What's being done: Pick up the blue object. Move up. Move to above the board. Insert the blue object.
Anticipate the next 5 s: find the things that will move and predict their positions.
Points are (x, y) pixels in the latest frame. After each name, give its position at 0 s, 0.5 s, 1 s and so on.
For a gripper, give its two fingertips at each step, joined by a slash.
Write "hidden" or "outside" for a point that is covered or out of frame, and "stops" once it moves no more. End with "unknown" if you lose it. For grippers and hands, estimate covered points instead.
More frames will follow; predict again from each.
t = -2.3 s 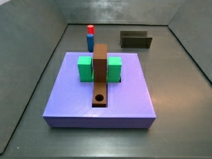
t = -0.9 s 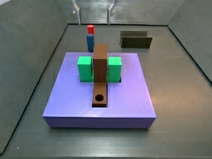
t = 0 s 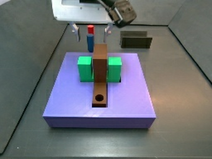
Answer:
blue hexagonal peg: (91, 47) (91, 47) (91, 47) (91, 47) (90, 47) (89, 47) (89, 46) (89, 41) (88, 36) (87, 33) hidden
gripper: (104, 41)/(79, 40) (101, 46)/(77, 44) (101, 46)/(77, 44) (101, 45)/(76, 43) (101, 44)/(76, 43) (94, 44)/(83, 43) (94, 44)/(83, 43) (92, 44)/(81, 44) (95, 40)/(84, 40) (93, 12)/(80, 12) outside

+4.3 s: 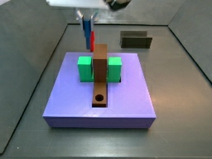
blue hexagonal peg: (87, 33) hidden hidden hidden (100, 14) (100, 52) (99, 72) (98, 79) (98, 84) (99, 88) (98, 88)
gripper: (93, 30)/(81, 29) outside outside outside outside (112, 46)/(87, 46) (108, 73)/(87, 72) (107, 76)/(87, 76) (107, 81)/(88, 81) (107, 86)/(89, 85) (111, 84)/(93, 84)

